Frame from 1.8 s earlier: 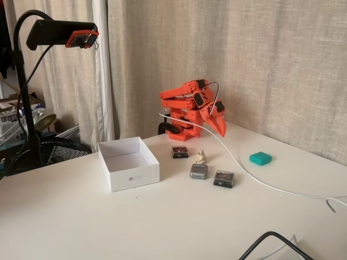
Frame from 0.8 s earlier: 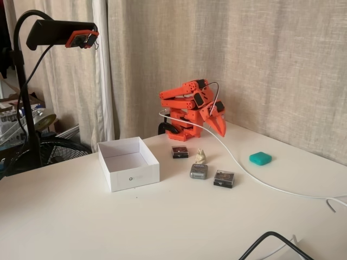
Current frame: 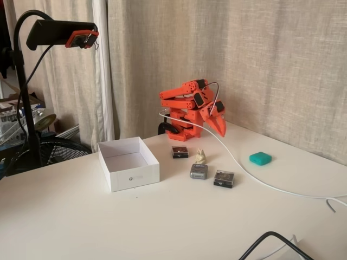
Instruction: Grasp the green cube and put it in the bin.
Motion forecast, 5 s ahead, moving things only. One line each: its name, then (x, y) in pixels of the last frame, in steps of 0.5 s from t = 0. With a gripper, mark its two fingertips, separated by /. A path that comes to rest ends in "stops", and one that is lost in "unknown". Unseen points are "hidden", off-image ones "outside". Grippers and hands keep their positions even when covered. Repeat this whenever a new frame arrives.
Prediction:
gripper: (223, 136)/(223, 136) (223, 136)/(223, 136) (223, 136)/(223, 136) (223, 136)/(223, 136) (223, 136)/(223, 136) (255, 108)/(255, 108) (268, 117)/(291, 106) (242, 138)/(269, 147) (244, 150)/(269, 164) (250, 152)/(278, 165) (253, 159)/(275, 169)

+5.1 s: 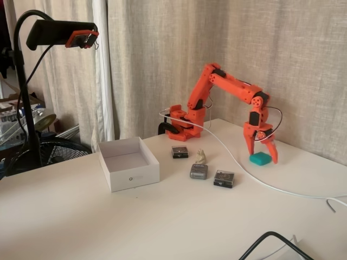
teal green block: (260, 159) (259, 158) (260, 159) (259, 160) (229, 142) (185, 129) (133, 138) (117, 150) (116, 161) (115, 168) (115, 168)
gripper: (253, 159)/(273, 168) (251, 161)/(263, 167) (253, 162)/(265, 167) (252, 160)/(263, 166) (259, 146)/(270, 150) (178, 133)/(174, 135) (139, 141)/(128, 142) (125, 144)/(96, 144) (182, 131)/(175, 125) (223, 123)/(243, 108) (223, 135)/(241, 126)

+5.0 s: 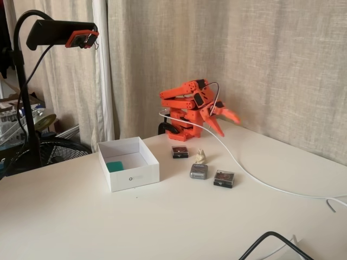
gripper: (223, 135)/(241, 126) (223, 136)/(224, 136) stops

